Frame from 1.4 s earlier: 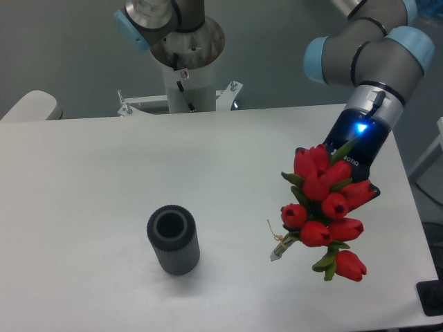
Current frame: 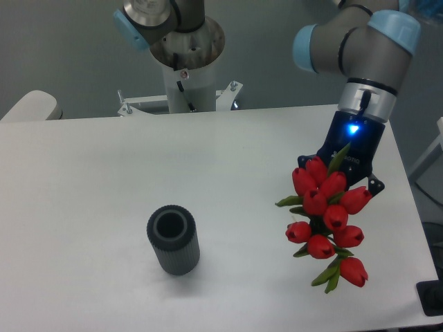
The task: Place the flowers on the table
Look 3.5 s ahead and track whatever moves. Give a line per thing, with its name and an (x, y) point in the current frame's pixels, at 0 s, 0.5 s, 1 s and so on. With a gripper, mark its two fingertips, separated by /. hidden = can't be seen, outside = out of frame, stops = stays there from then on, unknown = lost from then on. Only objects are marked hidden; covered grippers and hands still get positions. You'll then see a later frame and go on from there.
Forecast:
red tulip bouquet: (327, 217) (316, 215) (304, 213) (300, 204) (297, 197) (294, 201) (292, 201) (291, 199)
gripper: (328, 229)/(311, 222) (338, 216)/(323, 211) (321, 211)/(309, 206) (319, 199)/(310, 192) (311, 192)/(303, 185) (319, 201)/(300, 186) (350, 210)/(320, 188) (371, 245)/(334, 220)

